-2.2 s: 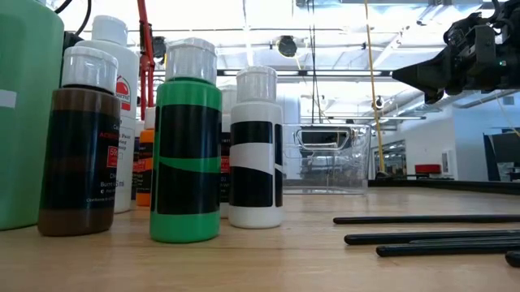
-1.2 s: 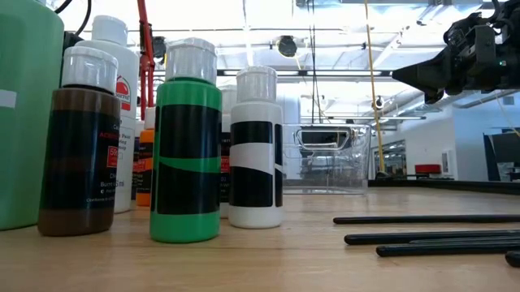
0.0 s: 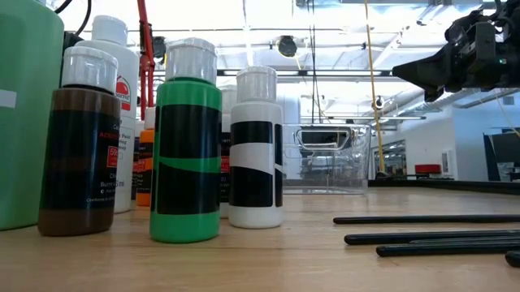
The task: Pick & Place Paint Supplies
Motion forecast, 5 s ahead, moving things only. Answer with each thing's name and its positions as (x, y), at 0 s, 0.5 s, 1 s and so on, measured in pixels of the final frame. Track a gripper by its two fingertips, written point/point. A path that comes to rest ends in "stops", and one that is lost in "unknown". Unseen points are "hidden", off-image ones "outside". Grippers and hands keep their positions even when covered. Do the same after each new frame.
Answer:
robot's left gripper: (168, 97)/(167, 97) (168, 97)/(167, 97) (168, 97)/(167, 96) (164, 66)/(163, 65) (167, 60)/(166, 59) (168, 65)/(167, 64) (167, 67)/(166, 66) (169, 74)/(168, 72) stops
robot's right gripper: (398, 73)/(398, 73) (398, 73)/(398, 73) (398, 70)/(397, 71) (398, 70)/(397, 71) (398, 70)/(397, 71) (398, 70)/(397, 71) (397, 71)/(397, 71) (397, 72)/(397, 72) (397, 72)/(397, 72) (397, 73)/(397, 74) (393, 28)/(392, 30)

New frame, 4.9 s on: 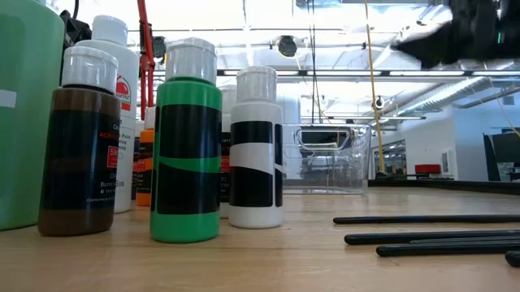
black paintbrush with orange tip: (455, 248) (455, 248) (455, 248) (455, 248) (455, 248) (455, 248) (455, 248) (453, 244) (451, 239) (448, 234) (448, 234)
thick black paintbrush: (437, 237) (437, 237) (437, 237) (437, 237) (437, 237) (437, 237) (437, 237) (433, 232) (427, 226) (422, 221) (422, 221)
thin black paintbrush: (470, 241) (470, 241) (470, 241) (470, 241) (470, 241) (470, 241) (470, 241) (462, 236) (452, 229) (444, 224) (444, 224)
robot's right gripper: (397, 31)/(397, 32) (440, 71)/(436, 73) outside outside outside outside outside outside (452, 3)/(452, 3) (338, 24)/(338, 24) (350, 31)/(350, 31)

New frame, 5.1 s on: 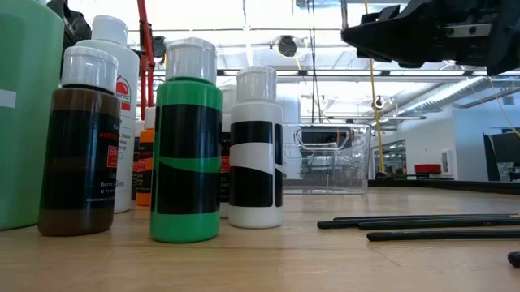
black paintbrush with silver ferrule: (344, 12) (333, 15) (322, 18) (328, 16) (328, 16) (328, 17) (326, 18) (273, 47) (225, 73) hidden hidden
robot's left gripper: (167, 57)/(167, 56) (167, 28)/(166, 26) outside outside outside outside outside outside (244, 50)/(244, 50) (240, 82)/(240, 82) (245, 109)/(245, 109)
robot's right gripper: (350, 33)/(350, 33) (338, 42)/(338, 42) (333, 48)/(333, 48) (337, 42)/(337, 42) (337, 41)/(337, 41) (337, 42)/(337, 42) (338, 48)/(338, 48) (341, 55)/(338, 56) stops

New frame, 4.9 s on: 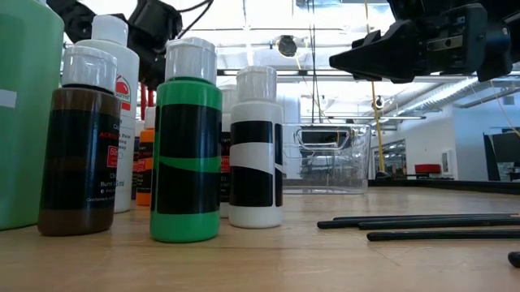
black paintbrush with orange tip: (448, 234) (448, 234) (448, 234) (448, 234) (448, 234) (448, 234) (447, 232) (445, 228) (443, 225) hidden (316, 11)
robot's left gripper: (245, 105)/(245, 105) (249, 106)/(251, 105) (229, 48)/(230, 44) (174, 34)/(174, 33) (173, 63)/(173, 63) (173, 62)/(173, 62) (173, 63)/(173, 62) (173, 63)/(173, 62) (173, 63)/(173, 62) (173, 61)/(173, 60) (192, 49)/(191, 47)
robot's right gripper: (340, 55)/(338, 56) (341, 56)/(338, 56) (341, 58)/(339, 59) (341, 59)/(339, 60) (371, 64)/(368, 63) outside outside outside outside (472, 37)/(472, 37) outside

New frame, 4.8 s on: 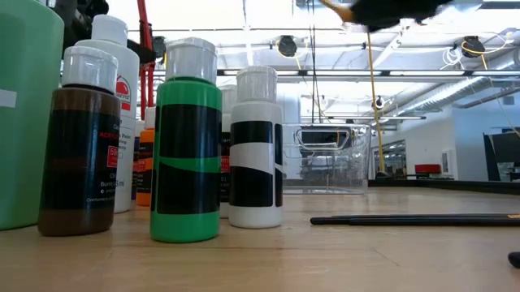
black paintbrush with orange tip: (331, 6) (292, 18) (290, 22) (288, 26) (288, 31) (246, 44) (203, 57) hidden hidden hidden hidden
robot's left gripper: (183, 56)/(183, 55) (212, 35)/(209, 28) outside outside outside outside (230, 33)/(230, 33) (243, 84)/(243, 84) (246, 114)/(246, 114) (252, 112)/(254, 113) (245, 59)/(247, 60)
robot's right gripper: (353, 13)/(353, 13) (322, 44)/(322, 44) (322, 57)/(322, 57) (320, 57)/(320, 57) (320, 57)/(320, 57) (324, 63)/(319, 63) stops

